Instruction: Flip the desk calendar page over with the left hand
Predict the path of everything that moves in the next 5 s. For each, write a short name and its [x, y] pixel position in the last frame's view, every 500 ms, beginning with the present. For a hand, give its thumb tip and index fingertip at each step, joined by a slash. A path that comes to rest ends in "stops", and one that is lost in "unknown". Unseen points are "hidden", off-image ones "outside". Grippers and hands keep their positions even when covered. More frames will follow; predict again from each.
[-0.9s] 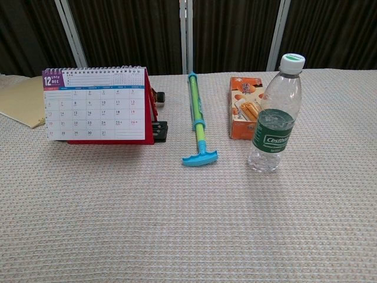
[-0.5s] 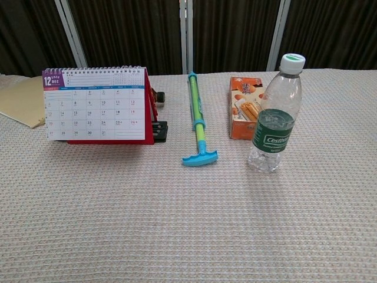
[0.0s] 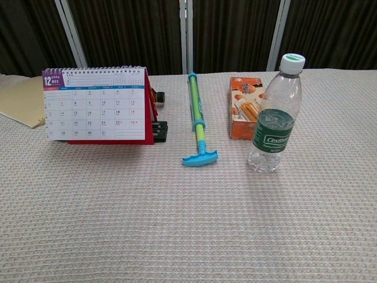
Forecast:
white calendar page: [95, 105] [95, 105] [95, 105] [95, 105] [93, 98] [84, 70] [76, 37] [87, 35] [101, 49] hidden hidden
left robot hand: outside outside outside [19, 157]/[35, 113] [34, 161]/[47, 116] [41, 127]/[38, 85] [49, 77]/[36, 40] [59, 78]/[74, 34] [73, 104]/[98, 53] [69, 105]/[92, 52] [48, 86]/[68, 15]

